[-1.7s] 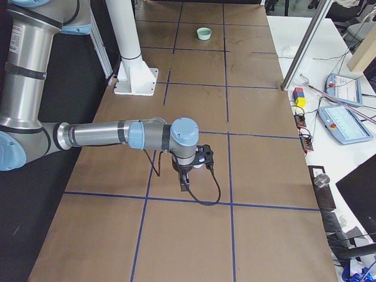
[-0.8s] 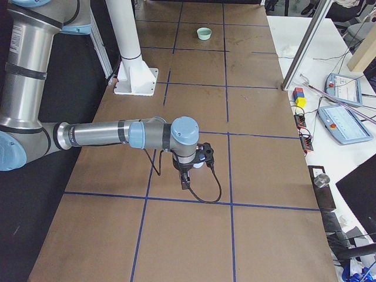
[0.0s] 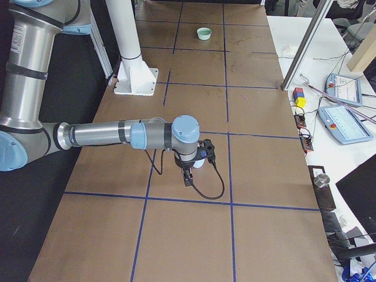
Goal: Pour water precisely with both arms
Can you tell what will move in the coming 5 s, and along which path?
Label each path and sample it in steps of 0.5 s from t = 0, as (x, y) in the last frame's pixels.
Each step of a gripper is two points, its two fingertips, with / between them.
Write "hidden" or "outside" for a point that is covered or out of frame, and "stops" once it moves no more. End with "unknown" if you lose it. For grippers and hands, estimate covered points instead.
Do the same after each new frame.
pale green bowl: (204, 33) (204, 33) (204, 33) (204, 33) (204, 33) (204, 33) (204, 34) (204, 34) (205, 37) (206, 42) (207, 49)
robot's left gripper: outside/(198, 2) (200, 3)/(199, 8) (204, 14)/(202, 19) (206, 21)/(205, 27) (204, 27)/(203, 33) (203, 30)/(203, 34) (204, 32)/(203, 34) (204, 34)/(204, 34) (203, 35)/(203, 35) (208, 39)/(208, 39) (205, 50)/(205, 50)

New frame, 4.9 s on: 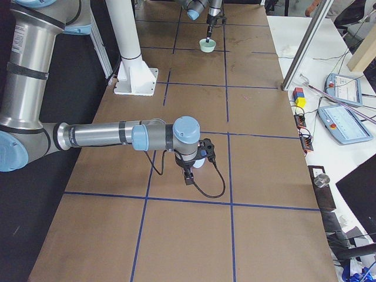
pale green bowl: (207, 45) (206, 59) (205, 73) (205, 79) (205, 81) stops
robot's left gripper: (206, 47)/(206, 47) (203, 59)/(203, 60) (203, 72)/(203, 73) (205, 79)/(205, 79) (205, 80)/(205, 80) (205, 79)/(206, 81) (205, 73)/(206, 78) (202, 67)/(203, 73) (201, 62)/(202, 67) (202, 61)/(202, 66) (201, 59)/(202, 64)
robot's right gripper: (183, 162)/(188, 181) (183, 162)/(188, 181) (183, 162)/(188, 181) (183, 161)/(188, 180) (183, 161)/(188, 180) (185, 158)/(190, 177) (185, 151)/(190, 169) (181, 146)/(185, 163) (180, 144)/(183, 160) (182, 148)/(183, 162) (184, 150)/(184, 165)

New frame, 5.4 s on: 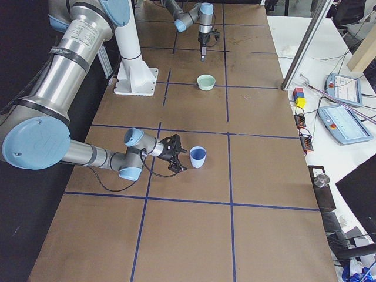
robot's right gripper: (186, 153)/(187, 169) (186, 152)/(188, 167) (190, 152)/(191, 167) (191, 150)/(192, 164) (193, 150)/(194, 164) (193, 150)/(194, 165) (193, 153)/(194, 167) (193, 152)/(194, 166) (194, 152)/(195, 166) (196, 152)/(197, 167) (198, 151)/(198, 165)

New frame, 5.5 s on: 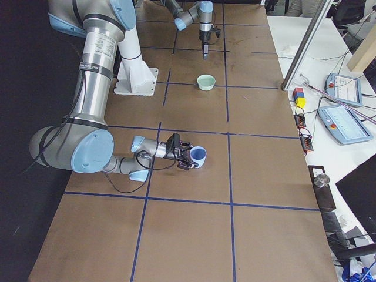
light blue cup: (198, 157) (198, 157) (198, 157) (201, 147) (204, 136) (207, 125) (207, 110) (207, 94) (207, 83) stops
robot's right gripper: (198, 151)/(199, 166) (199, 152)/(199, 166) (199, 152)/(200, 165) (201, 150)/(202, 162) (204, 140)/(206, 151) (208, 119)/(210, 129) (211, 98)/(214, 106) (209, 85)/(212, 91) (206, 80)/(209, 84) (206, 79)/(209, 80) (206, 83)/(210, 80)

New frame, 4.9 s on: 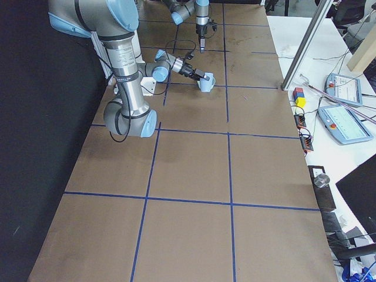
light blue cup: (206, 82) (207, 80) (208, 79) (208, 78) (208, 77) (207, 77) (208, 77) (208, 78) (206, 82) (205, 86) (204, 107)
robot's right gripper: (206, 82)/(210, 80) (206, 82)/(211, 77) (207, 82)/(212, 76) (208, 82)/(212, 74) (207, 83)/(212, 73) (207, 83)/(211, 72) (207, 82)/(212, 72) (207, 81)/(211, 72) (207, 82)/(211, 78) (206, 85)/(208, 88) (205, 98)/(205, 106)

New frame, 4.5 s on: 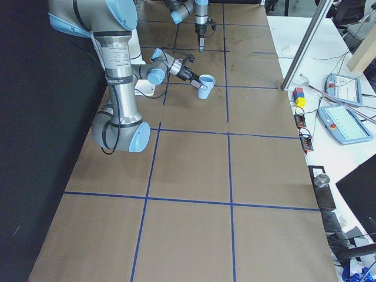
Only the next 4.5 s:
light blue cup: (205, 86) (204, 108) (202, 131) (201, 147) (202, 151) (202, 155) (201, 156) (200, 158) stops
robot's right gripper: (206, 85)/(207, 89) (205, 99)/(205, 107) (205, 127)/(203, 138) (204, 144)/(202, 156) (204, 149)/(203, 161) (205, 150)/(204, 163) (205, 153)/(203, 165) (204, 152)/(202, 167) (202, 154)/(200, 169) (199, 149)/(197, 165)

